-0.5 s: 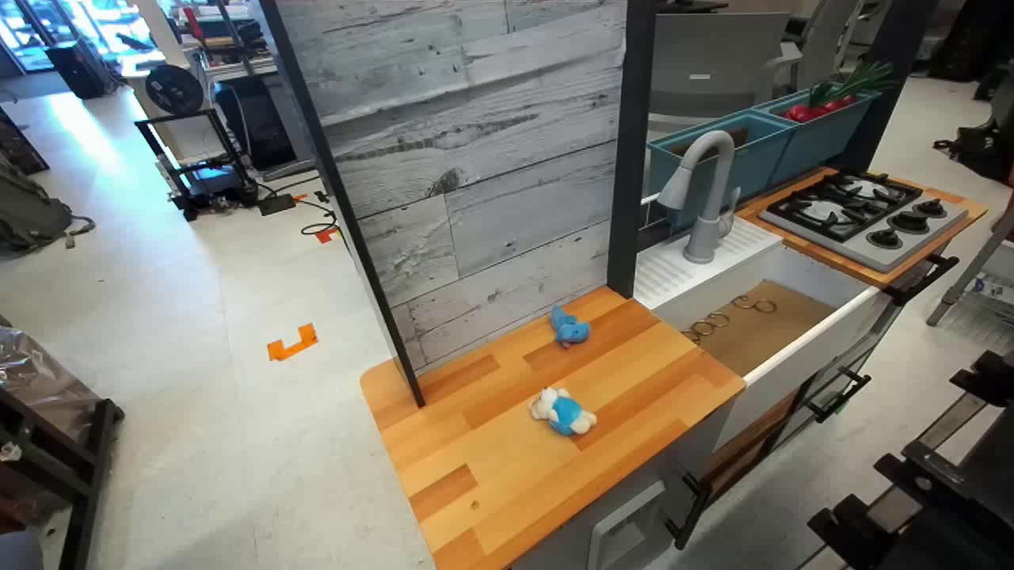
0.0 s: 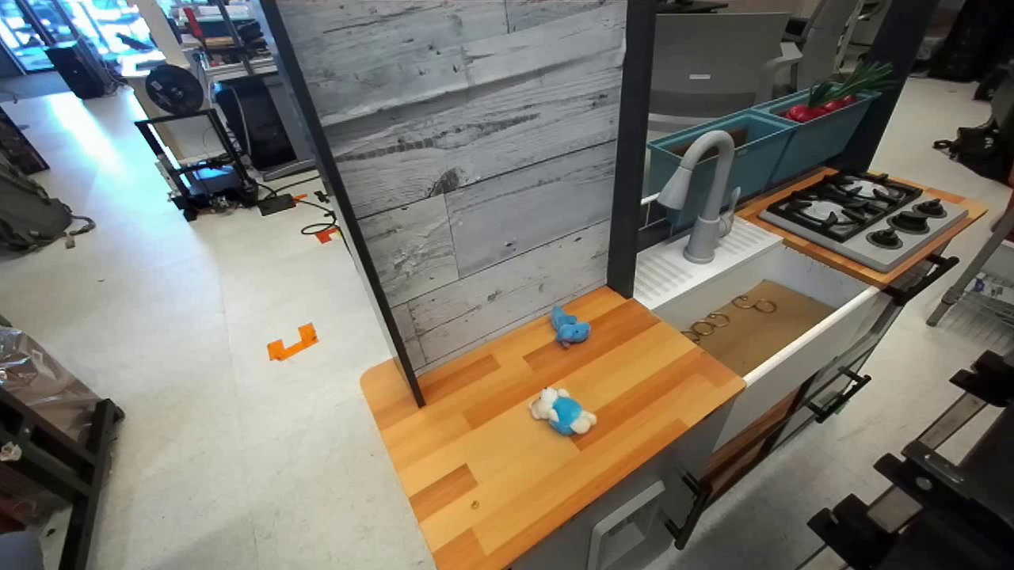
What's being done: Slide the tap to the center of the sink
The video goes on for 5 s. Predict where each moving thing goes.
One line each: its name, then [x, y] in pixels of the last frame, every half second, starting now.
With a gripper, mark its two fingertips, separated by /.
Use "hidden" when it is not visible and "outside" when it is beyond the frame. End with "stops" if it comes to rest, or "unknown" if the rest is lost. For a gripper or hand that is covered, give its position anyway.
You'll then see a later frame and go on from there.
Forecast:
gripper: outside outside outside outside [954, 79]/[884, 108] [869, 142]/[800, 165] [779, 170]/[717, 188] [724, 168]/[665, 179] [711, 172]/[653, 181] [715, 194]/[657, 200] [718, 190]/[658, 196]

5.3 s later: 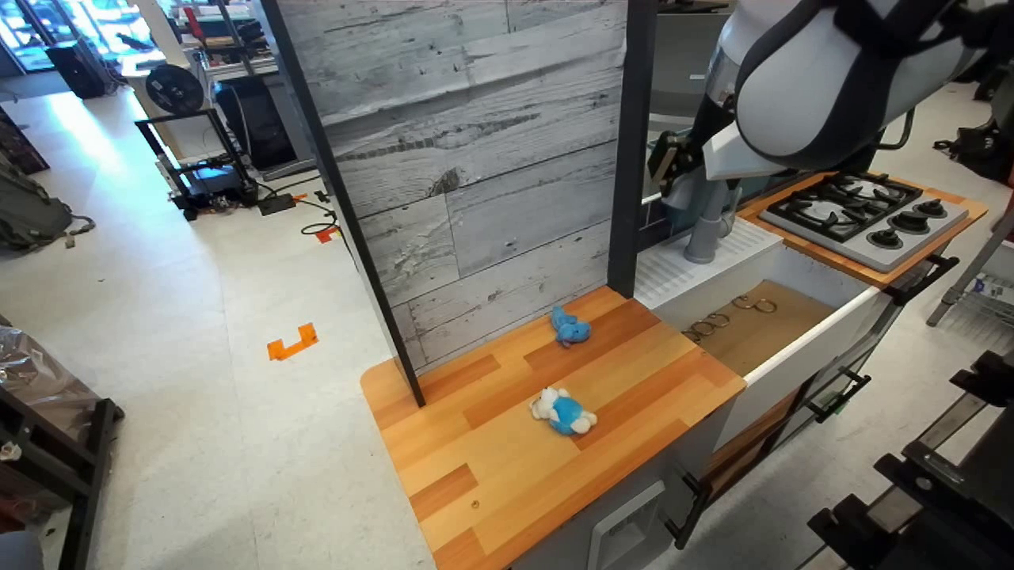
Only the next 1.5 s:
gray toy tap: [702, 192] [722, 195] [738, 192] [738, 192]
gripper: [727, 184]/[666, 191] [807, 195]/[738, 206] [959, 165]/[875, 182] [951, 176]/[868, 201]

